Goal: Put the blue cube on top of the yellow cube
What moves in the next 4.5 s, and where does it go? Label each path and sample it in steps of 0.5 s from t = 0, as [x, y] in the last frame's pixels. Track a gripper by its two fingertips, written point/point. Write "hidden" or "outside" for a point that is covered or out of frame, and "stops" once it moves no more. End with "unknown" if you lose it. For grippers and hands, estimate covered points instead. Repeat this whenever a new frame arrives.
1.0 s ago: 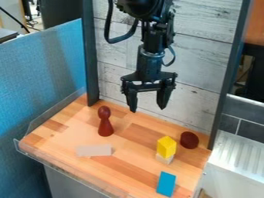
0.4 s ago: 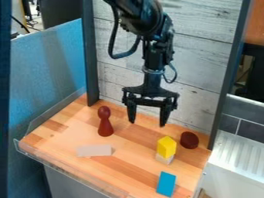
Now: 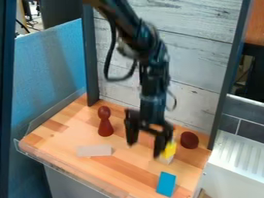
blue block: [166, 184] [166, 184] [166, 184] [166, 185] [164, 179] [160, 162] [165, 126] [165, 131] [166, 134] [167, 137]
black robot gripper: [130, 145]/[156, 157] [135, 173]/[157, 195] [142, 174]/[168, 192] [146, 174]/[174, 186] [148, 172]/[175, 178] [148, 157]/[170, 160] [154, 124]/[174, 123] [155, 128]/[174, 128] [155, 130]/[176, 131] [154, 133]/[178, 134]

